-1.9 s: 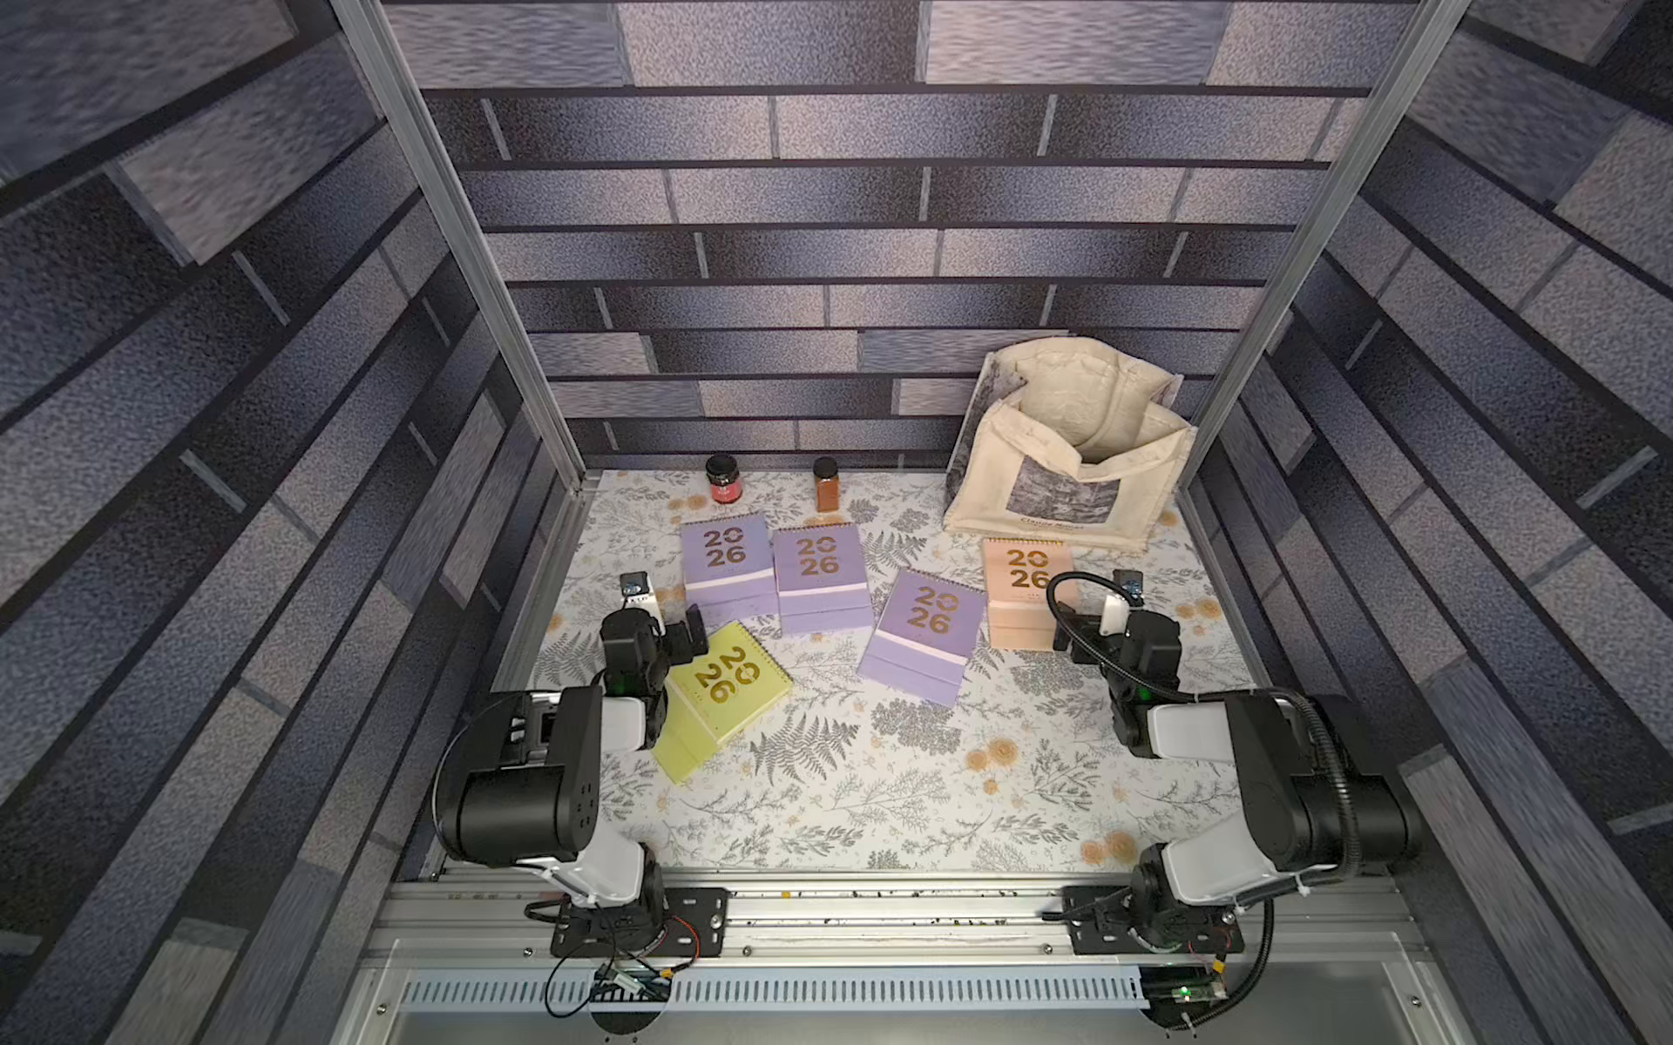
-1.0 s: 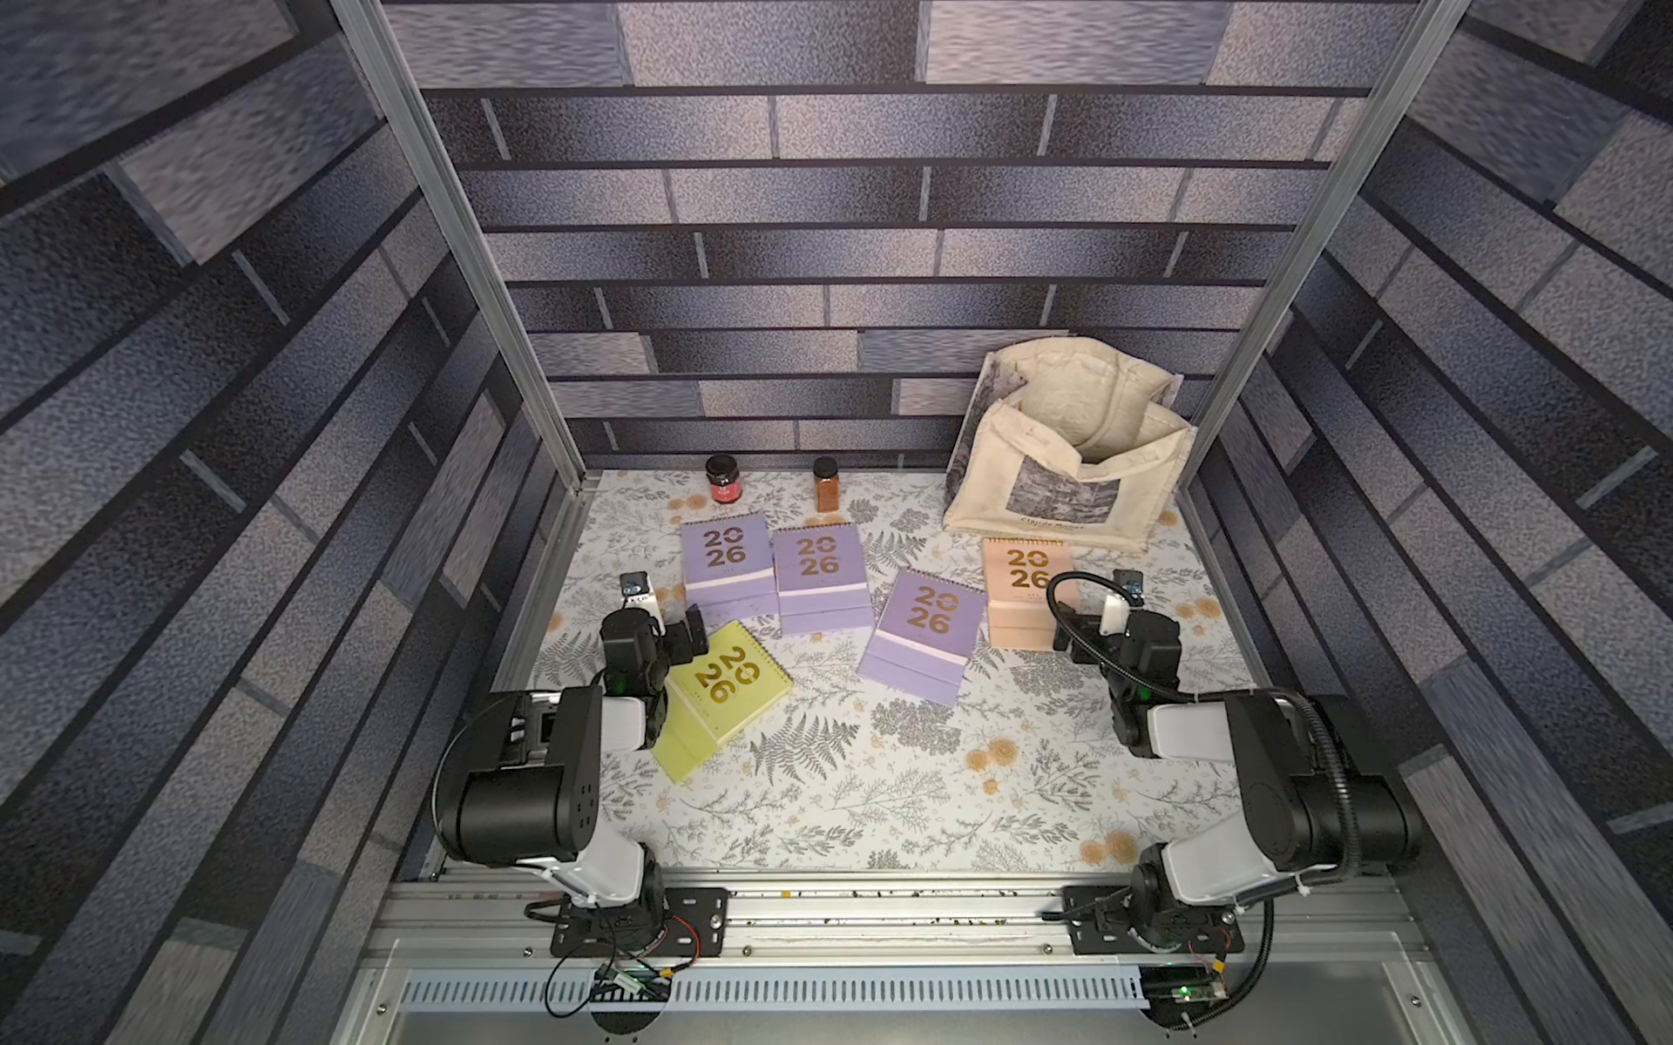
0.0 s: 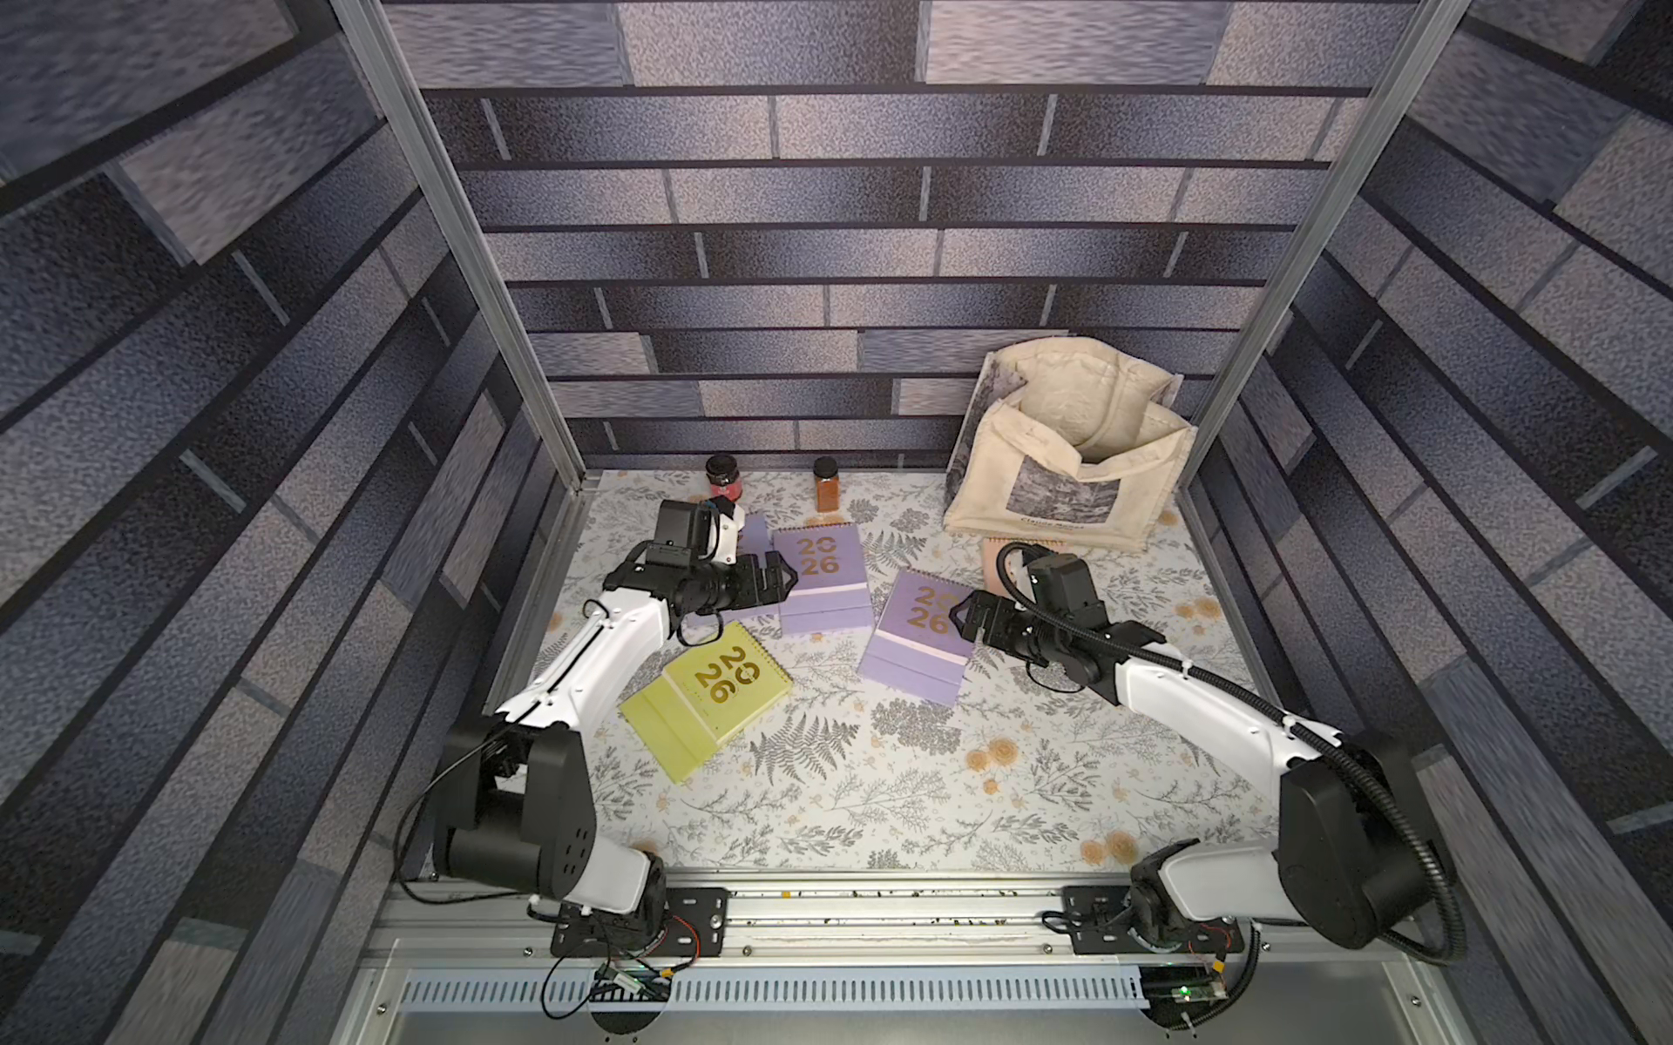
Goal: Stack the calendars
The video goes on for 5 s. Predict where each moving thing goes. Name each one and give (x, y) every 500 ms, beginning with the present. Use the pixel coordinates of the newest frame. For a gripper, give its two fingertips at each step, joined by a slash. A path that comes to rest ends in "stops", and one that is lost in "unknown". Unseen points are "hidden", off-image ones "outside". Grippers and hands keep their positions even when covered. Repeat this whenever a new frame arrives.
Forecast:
robot's left gripper: (742, 589)/(796, 579) (820, 618)/(871, 617) (830, 632)/(881, 634) (838, 629)/(888, 632) (854, 636)/(903, 640) (865, 643)/(906, 643) (865, 658)/(900, 654) (869, 647)/(898, 646) (868, 635)/(889, 632) (881, 635)/(886, 634) (867, 622)/(871, 620)
robot's right gripper: (954, 612)/(1003, 631) (947, 652)/(994, 676) (935, 644)/(977, 667) (943, 632)/(982, 657) (931, 623)/(965, 646) (936, 630)/(958, 645) (937, 636)/(957, 648) (927, 636)/(951, 651) (925, 642)/(948, 655) (926, 650)/(950, 663) (955, 633)/(979, 650)

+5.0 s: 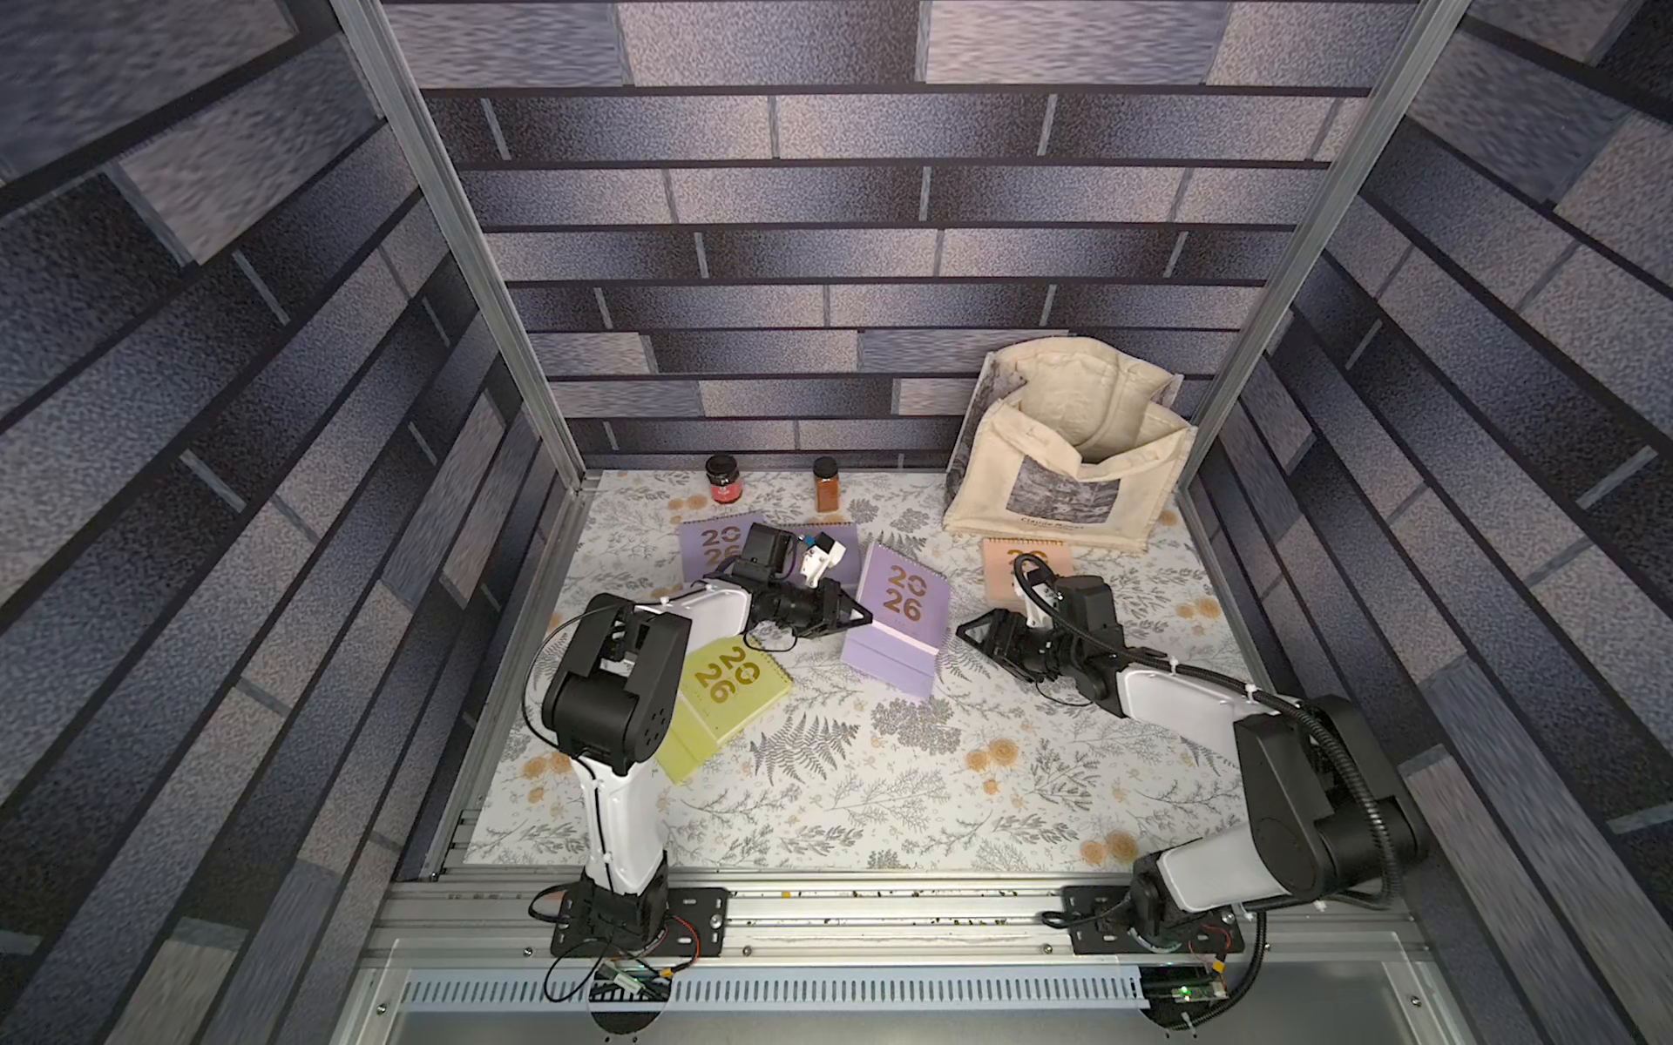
purple 2026 desk calendar: (899, 619) (907, 588) (907, 598) (922, 611) (921, 614) (929, 639) (916, 699) (901, 730) stops
robot's left gripper: (867, 620)/(871, 618) (873, 596)/(876, 594) (874, 605)/(876, 603) (887, 615)/(890, 614) (883, 619)/(886, 618) (816, 588)/(846, 578) (766, 580)/(820, 579) (763, 593)/(818, 592) stops
robot's right gripper: (957, 632)/(980, 649) (948, 614)/(959, 630) (948, 599)/(953, 612) (946, 595)/(949, 604) (940, 594)/(941, 597) (945, 612)/(946, 614) (923, 688)/(926, 690) (904, 714)/(908, 716) (900, 715)/(904, 716) (907, 719)/(922, 725) (908, 708)/(942, 716)

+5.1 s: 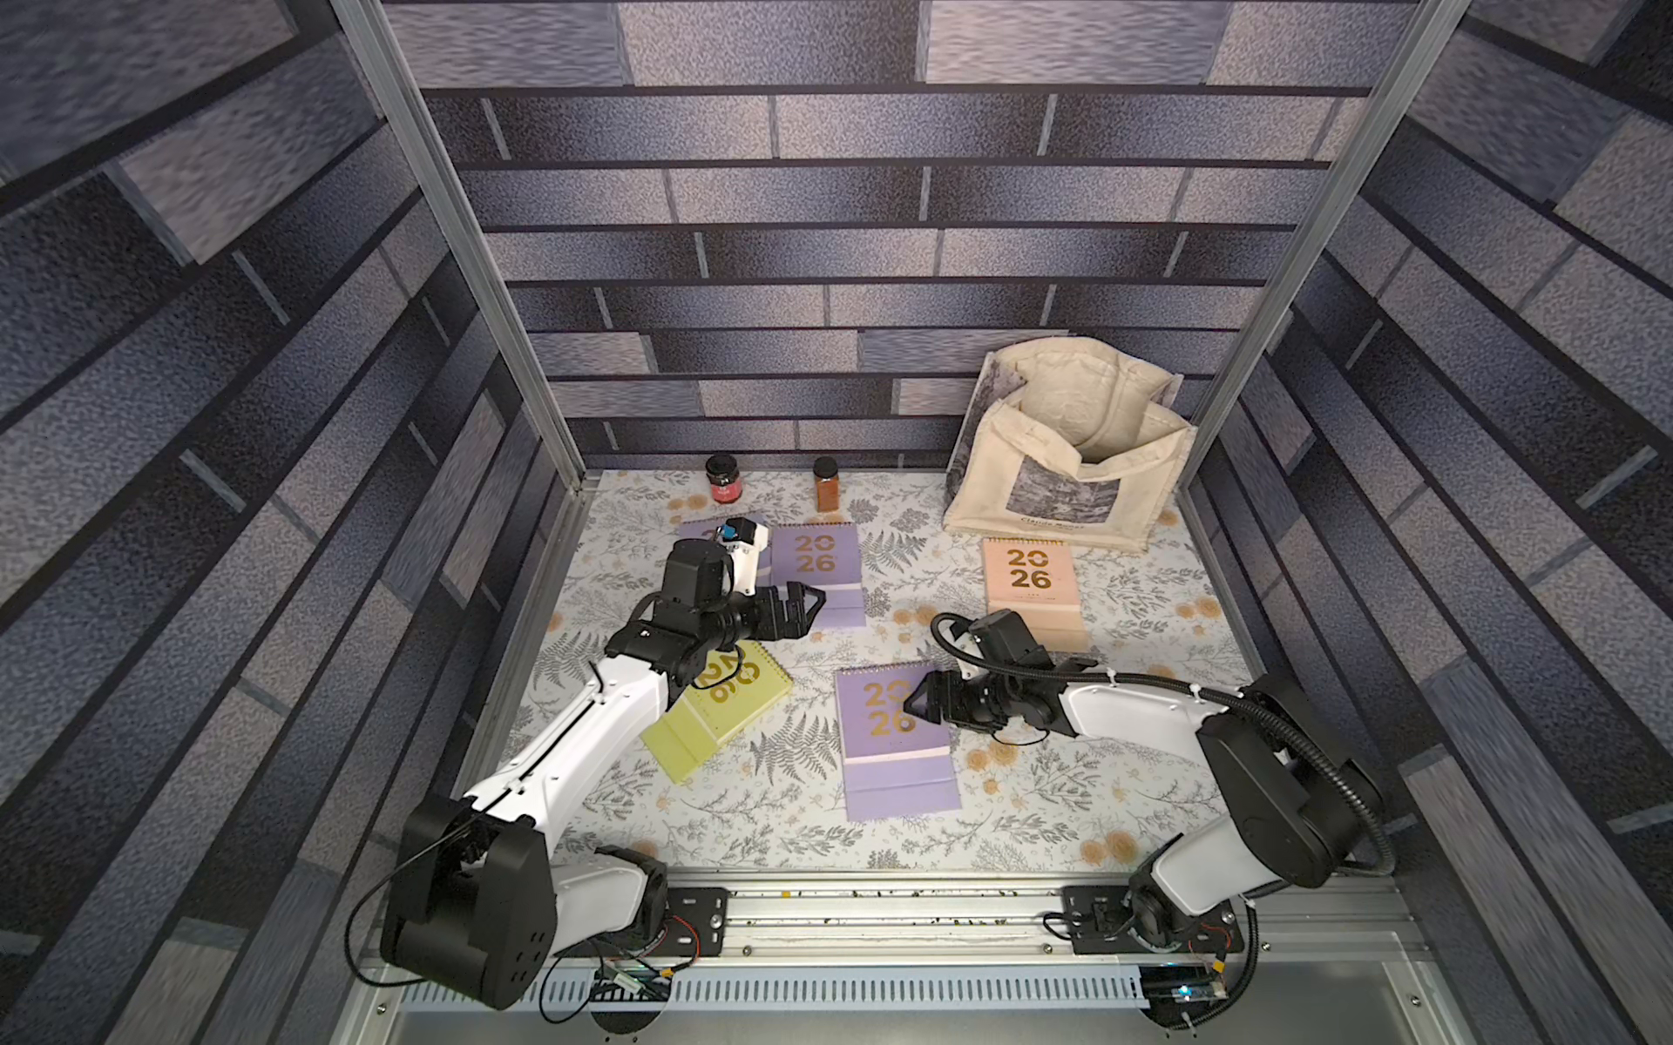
peach 2026 desk calendar: (1033, 593) (1033, 593) (1033, 593) (1033, 593) (1033, 593) (1019, 593) (992, 593) (986, 593) (959, 588) stops
robot's left gripper: (770, 597)/(822, 597) (768, 596)/(821, 596) (787, 571)/(838, 568) (807, 574)/(860, 577) (807, 578)/(861, 581) (822, 570)/(873, 571) (857, 570)/(903, 570) (878, 567)/(922, 565) (885, 578)/(928, 575) (899, 577)/(937, 572) (901, 582)/(929, 577)
robot's right gripper: (908, 707)/(944, 715) (925, 713)/(968, 722) (1002, 630)/(1053, 651) (1042, 575)/(1091, 601) (1043, 568)/(1089, 591) (1031, 562)/(1069, 584) (995, 576)/(1033, 592) (997, 586)/(1037, 604) (969, 579)/(1005, 595) (962, 579)/(995, 595) (958, 578)/(989, 593)

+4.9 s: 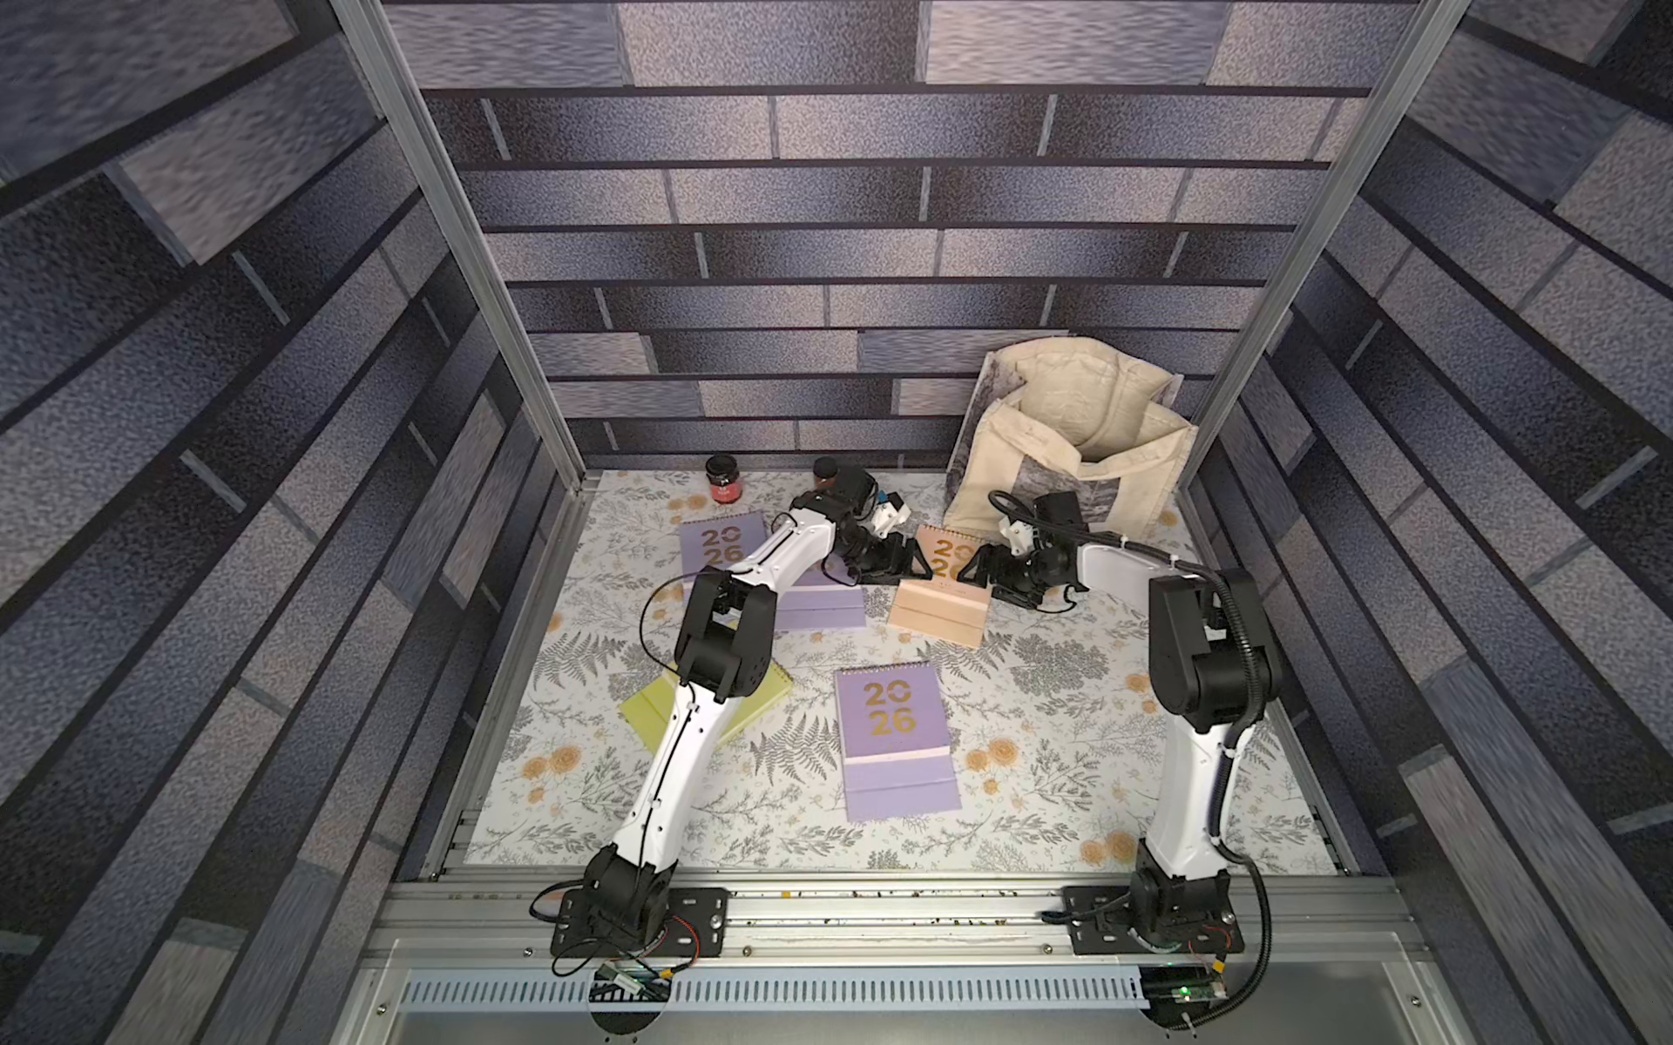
peach 2026 desk calendar: (946, 585) (946, 588) (944, 577) (938, 547) (936, 529) (943, 541) (951, 556) (953, 565) (957, 585) (915, 690) (902, 713)
robot's left gripper: (901, 582)/(932, 577) (907, 594)/(920, 589) (921, 579)/(924, 578) (906, 564)/(909, 562) (911, 541)/(913, 539) (917, 551)/(919, 549) (923, 573)/(924, 572) (916, 578)/(922, 573) (838, 544)/(878, 543) (785, 622)/(839, 625) (781, 638)/(834, 640)
robot's right gripper: (957, 578)/(989, 593) (958, 579)/(985, 594) (955, 583)/(977, 597) (962, 580)/(983, 598) (969, 553)/(981, 572) (970, 543)/(978, 558) (964, 546)/(967, 555) (960, 544)/(961, 547) (964, 567)/(966, 569) (918, 668)/(921, 669) (905, 691)/(908, 693)

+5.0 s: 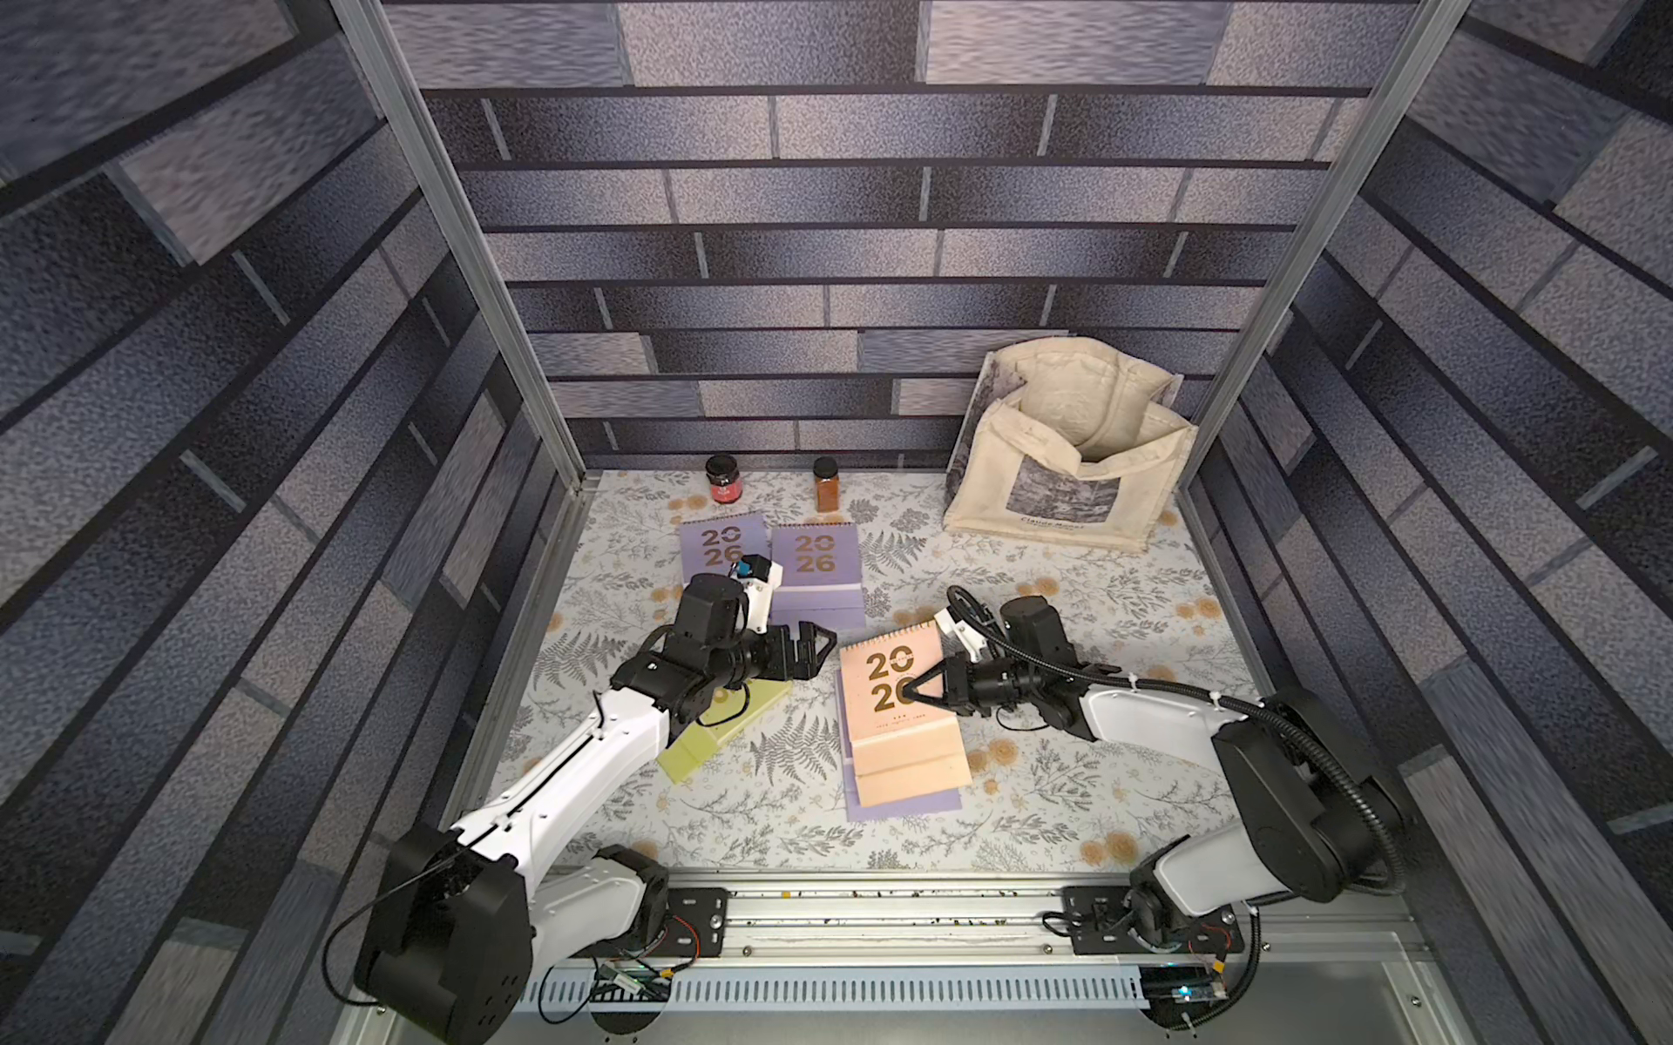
robot's left gripper: (781, 638)/(834, 640) (785, 640)/(837, 642) (790, 649)/(840, 649) (800, 653)/(848, 654) (825, 670)/(870, 674) (847, 685)/(888, 688) (857, 693)/(897, 696) stops
robot's right gripper: (905, 691)/(908, 693) (896, 694)/(899, 697) (898, 710)/(901, 712) (897, 713)/(900, 715) (898, 716)/(900, 718) (897, 717)/(900, 719) (898, 718)/(900, 720) (898, 717)/(903, 722) (895, 711)/(913, 724) (902, 712)/(931, 724) (916, 714)/(954, 727)

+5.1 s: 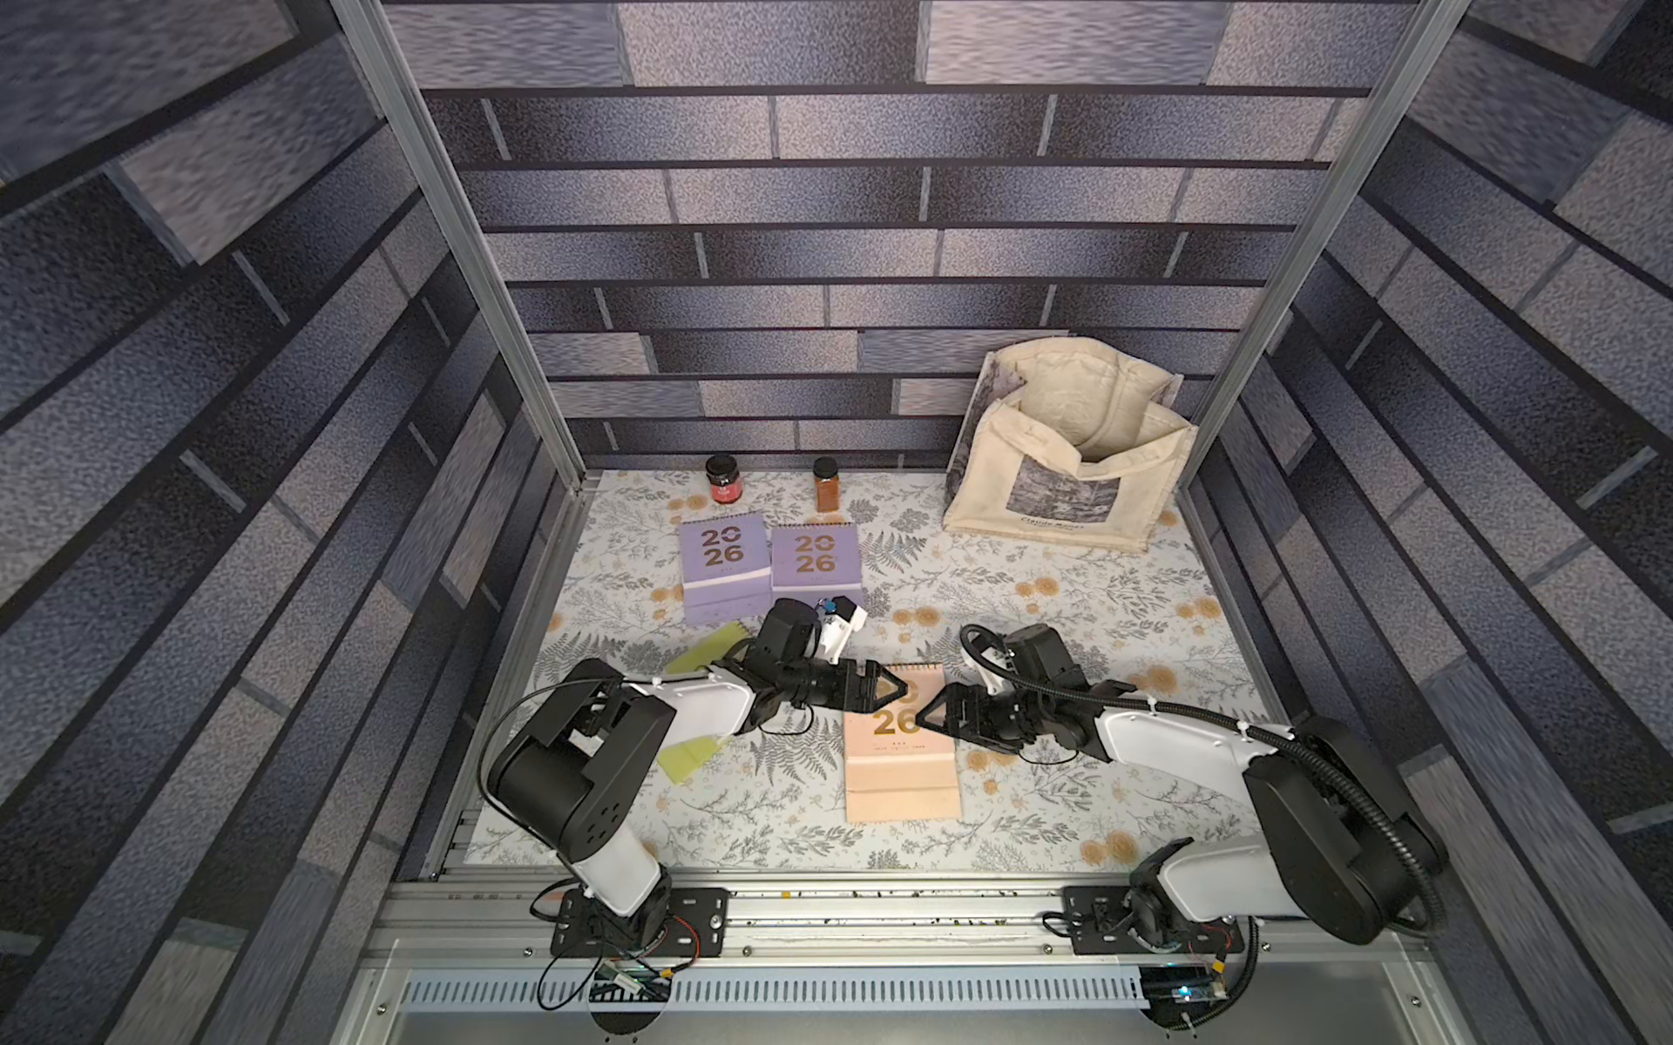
lime-green 2026 desk calendar: (706, 700) (706, 700) (706, 700) (706, 700) (705, 700) (704, 700) (717, 698) (740, 693) stops
robot's left gripper: (867, 686)/(904, 689) (863, 684)/(903, 687) (766, 624)/(817, 619) (675, 650)/(726, 621) (656, 653)/(701, 618) (660, 656)/(702, 620) (674, 655)/(716, 622) (693, 660)/(738, 629) (678, 682)/(726, 649) (687, 681)/(731, 651) (694, 673)/(734, 648)
robot's right gripper: (918, 719)/(959, 733) (932, 691)/(980, 697) (897, 675)/(950, 675) (784, 684)/(840, 686) (735, 698)/(791, 711) (727, 698)/(782, 714) (727, 675)/(778, 695) (745, 649)/(793, 668) (749, 660)/(798, 675) (746, 675)/(794, 689) (758, 682)/(787, 692)

